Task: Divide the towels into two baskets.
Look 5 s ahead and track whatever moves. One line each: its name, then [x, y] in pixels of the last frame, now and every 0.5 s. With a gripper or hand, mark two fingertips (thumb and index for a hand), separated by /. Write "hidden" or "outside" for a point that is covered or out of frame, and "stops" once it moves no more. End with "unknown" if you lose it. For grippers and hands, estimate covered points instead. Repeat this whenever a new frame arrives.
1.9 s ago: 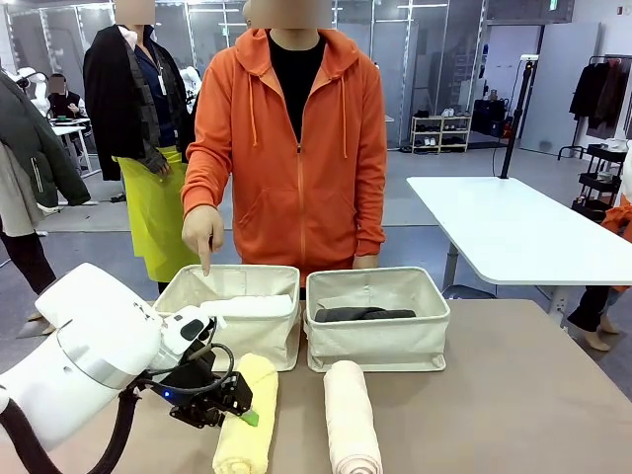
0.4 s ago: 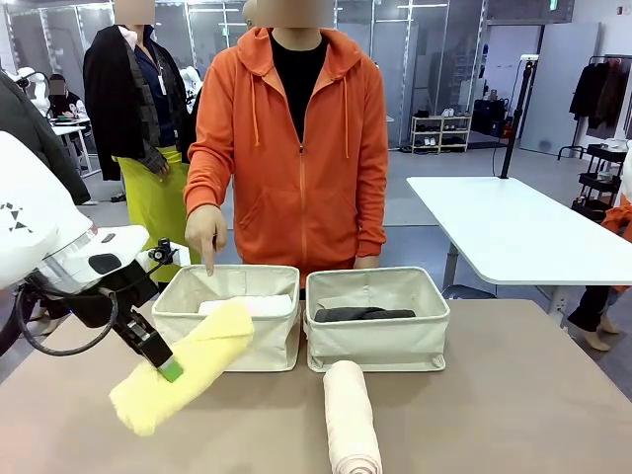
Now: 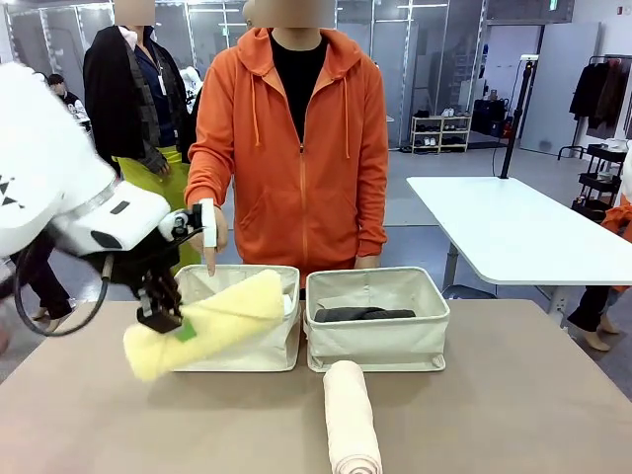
rolled yellow towel: [205, 324] [218, 291] [228, 276] [232, 288] [234, 295] hidden hidden hidden hidden hidden hidden
hand on the left: [220, 251]/[211, 276] [221, 251]/[213, 276] [224, 242]/[215, 265] [230, 246]/[222, 264] [235, 275]/[228, 287] [234, 276]/[227, 289] [234, 277]/[226, 290] [235, 278]/[227, 291] outside outside [240, 278]/[232, 291]
robot's left gripper: [193, 329]/[192, 315] [206, 269]/[213, 255] [215, 273]/[220, 260] [218, 289]/[223, 274] [216, 297]/[224, 272] [216, 298]/[224, 272] [216, 298]/[224, 272] [216, 297]/[224, 271] [172, 292]/[174, 273] [60, 295]/[72, 304] outside

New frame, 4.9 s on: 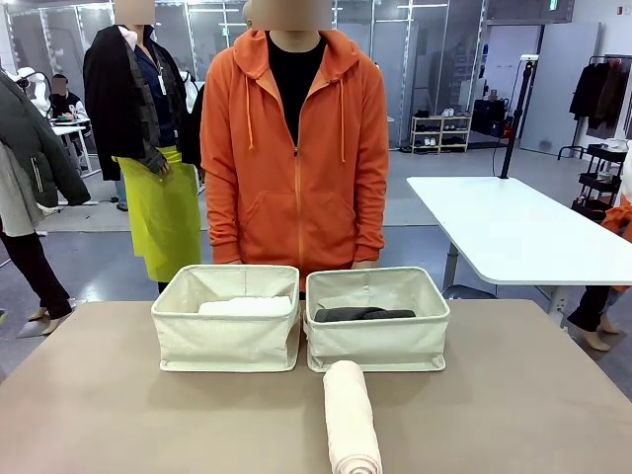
hand on the left: [239, 279]/[231, 292] [244, 274]/[236, 287] [240, 264]/[233, 277] [239, 246]/[226, 268] [238, 247]/[225, 272] [234, 245]/[224, 269] [222, 244]/[214, 269] [218, 248]/[210, 274] [218, 252]/[210, 279] stops
hand on the right: [354, 287]/[360, 301] [359, 285]/[366, 299] [375, 284]/[382, 298] [391, 281]/[398, 295] [393, 278]/[400, 292] [383, 281]/[390, 295] [349, 284]/[355, 298] stops
robot's right gripper: outside outside outside outside outside outside outside [584, 396]/[575, 379] [483, 410]/[459, 404] [454, 420]/[424, 416] [455, 419]/[426, 415]

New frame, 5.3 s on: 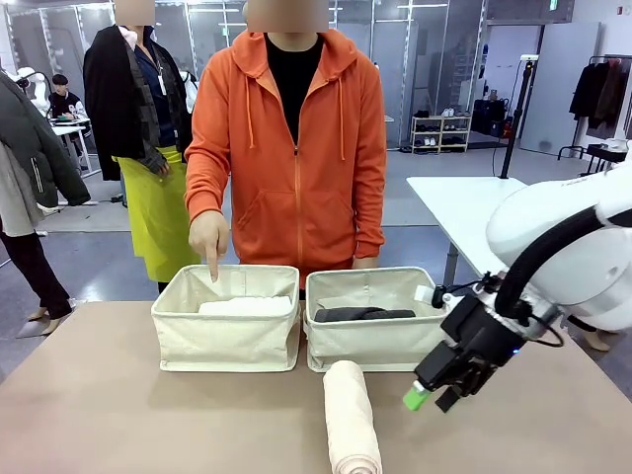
rolled pale pink towel: [352, 421] [352, 421] [352, 421] [344, 421] [343, 419] [342, 417] [343, 401] [346, 375] [332, 336] [307, 286] [260, 274]
robot's right gripper: [442, 414]/[411, 410] [391, 426]/[353, 418] [374, 435]/[333, 425] [362, 444]/[320, 434] [345, 444]/[321, 441] [345, 441]/[325, 441] [353, 409]/[335, 419] [359, 372]/[347, 390] [362, 374]/[349, 391] [350, 285]/[350, 304] [264, 273]/[266, 288]

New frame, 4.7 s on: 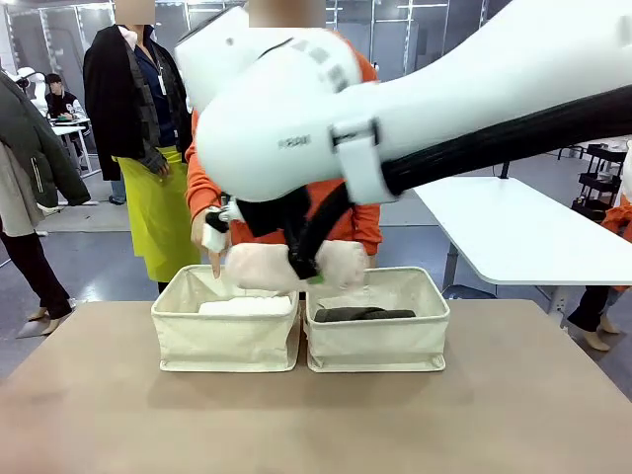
rolled pale pink towel: [296, 267] [235, 279] [240, 286] [242, 294] [244, 302] stops
hand on the left: [223, 252]/[216, 278] outside outside outside outside outside outside outside outside outside [235, 277]/[227, 290]
robot's right gripper: [312, 264]/[313, 282] [252, 276]/[254, 291] [256, 281]/[259, 295] [252, 270]/[258, 301] [249, 266]/[255, 300] [250, 266]/[256, 299] [250, 266]/[256, 300] [250, 266]/[256, 300] [263, 243]/[265, 277] [362, 260]/[345, 293] [475, 315]/[442, 321]

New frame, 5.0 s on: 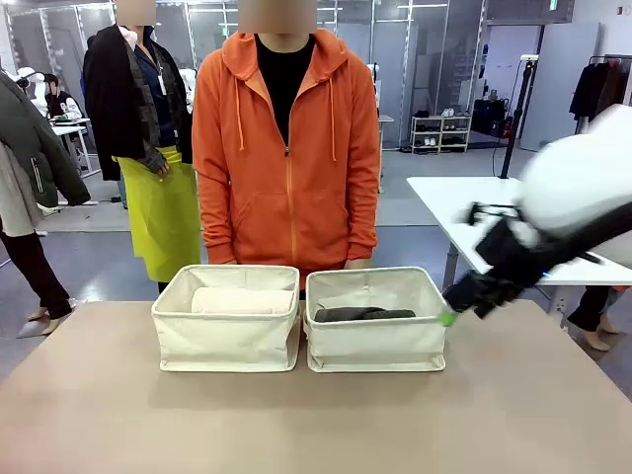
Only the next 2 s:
robot's right gripper: [475, 315]/[442, 321] [528, 311]/[500, 291] [630, 318]/[613, 284] outside outside

